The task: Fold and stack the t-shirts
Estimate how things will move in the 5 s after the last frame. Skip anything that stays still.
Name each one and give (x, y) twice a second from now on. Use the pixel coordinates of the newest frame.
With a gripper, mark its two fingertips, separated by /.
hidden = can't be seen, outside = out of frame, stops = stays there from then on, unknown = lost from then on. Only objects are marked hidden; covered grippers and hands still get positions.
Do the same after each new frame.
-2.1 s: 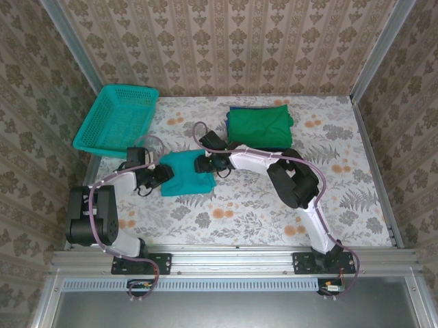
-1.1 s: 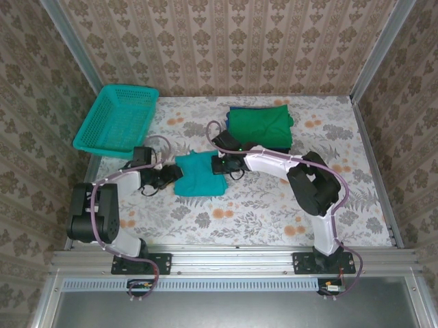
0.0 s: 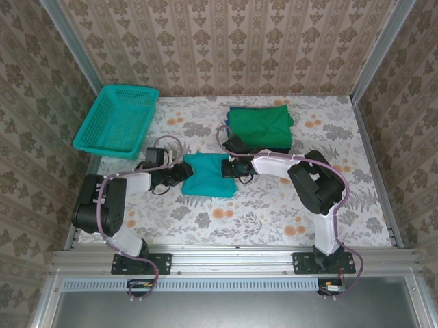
folded teal t-shirt: (209, 176) (209, 176) (209, 176) (219, 152) (231, 133) (243, 128) (254, 122) (260, 121) (262, 123) stops
robot's left gripper: (186, 177)/(193, 172) (178, 178)/(190, 171) (190, 175)/(194, 172) (196, 152)/(197, 152) (227, 99)/(228, 99) (238, 119)/(239, 119) (240, 116)/(240, 116) (232, 124)/(237, 122) (222, 124)/(230, 121) (234, 126)/(245, 124) (243, 130)/(243, 130)
robot's right gripper: (226, 172)/(227, 172) (226, 172)/(227, 172) (225, 172)/(227, 172) (226, 155)/(228, 155) (267, 98)/(269, 98) (278, 120)/(280, 120) (281, 114)/(283, 114) (284, 122)/(285, 123) (288, 112)/(297, 116) (283, 129)/(293, 132) (283, 127)/(293, 131)

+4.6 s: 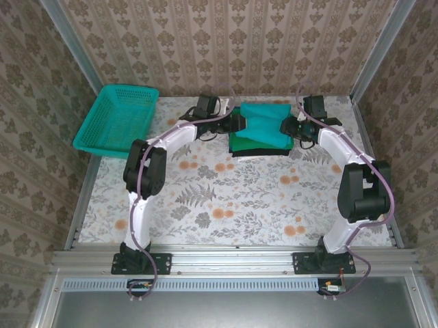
folded teal t-shirt: (265, 125) (263, 125) (262, 126) (261, 127) (260, 128) (260, 126) (261, 126) (292, 119) (320, 114) (326, 113) (326, 113)
stack of folded green, blue and black t-shirts: (259, 130) (259, 130) (259, 130) (259, 130) (259, 130) (259, 130) (260, 130) (290, 124) (318, 119) (324, 118) (324, 118)
robot's left gripper: (236, 127)/(246, 125) (242, 127)/(242, 127) (239, 137)/(242, 136) (224, 140)/(231, 138) (173, 148)/(191, 140) (161, 156)/(179, 148) (160, 164)/(178, 155) (160, 163)/(178, 155) (161, 163)/(178, 154) (153, 162)/(172, 153) (129, 172)/(153, 167)
robot's right gripper: (283, 128)/(293, 131) (283, 128)/(293, 131) (282, 128)/(290, 131) (258, 120)/(268, 121) (252, 127)/(272, 126) (221, 131)/(244, 123) (232, 137)/(249, 125) (267, 133)/(284, 123) (303, 122)/(323, 114) (289, 117)/(313, 111) (290, 163)/(315, 162)

